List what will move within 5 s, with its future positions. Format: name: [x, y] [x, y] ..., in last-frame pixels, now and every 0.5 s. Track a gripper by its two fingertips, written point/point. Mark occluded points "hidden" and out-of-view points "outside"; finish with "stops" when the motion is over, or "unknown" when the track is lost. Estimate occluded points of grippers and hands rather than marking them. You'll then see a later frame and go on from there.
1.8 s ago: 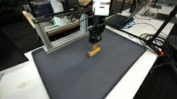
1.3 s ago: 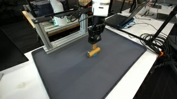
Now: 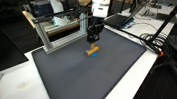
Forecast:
wooden roller with black grip: [93, 47] [92, 47] [92, 46] [92, 47] [92, 47] [93, 48] [94, 48] [95, 49] [97, 50] [98, 51] [99, 52]
gripper: [91, 40]/[96, 38] [91, 40]/[95, 38] [91, 40]/[95, 38] [91, 40]/[95, 38] [92, 41]/[96, 39] [92, 41]/[97, 39] [93, 42]/[98, 40] [94, 42]/[98, 40] [95, 43]/[100, 41] [97, 45]/[102, 42] [98, 45]/[103, 42]

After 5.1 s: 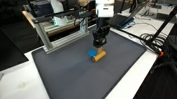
wooden roller with black grip: [100, 52] [97, 46] [94, 46] [95, 47] [93, 46] [92, 46] [91, 45] [85, 42] [84, 39] [81, 28] [78, 18]
gripper: [98, 44]/[103, 42] [96, 38]/[101, 36] [93, 39]/[97, 36] [94, 40]/[98, 38] [92, 40]/[96, 38] [91, 39]/[95, 37] [90, 39]/[94, 37] [85, 37]/[89, 35] [84, 32]/[88, 31] [78, 17]/[84, 16] [74, 9]/[79, 8]

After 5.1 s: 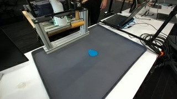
gripper: [74, 8]/[79, 7] [74, 7]/[80, 6] [73, 9]/[78, 8] [72, 9]/[76, 9] [71, 8]/[76, 8] [72, 8]/[76, 8] [72, 9]/[77, 8] [72, 9]/[77, 8] [72, 9]/[77, 8] [72, 10]/[76, 9] [70, 10]/[77, 9]

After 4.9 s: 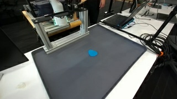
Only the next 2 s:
gripper: [71, 10]/[77, 9] [69, 10]/[78, 8] [69, 8]/[79, 7] [71, 4]/[82, 4] [81, 8]/[92, 7]

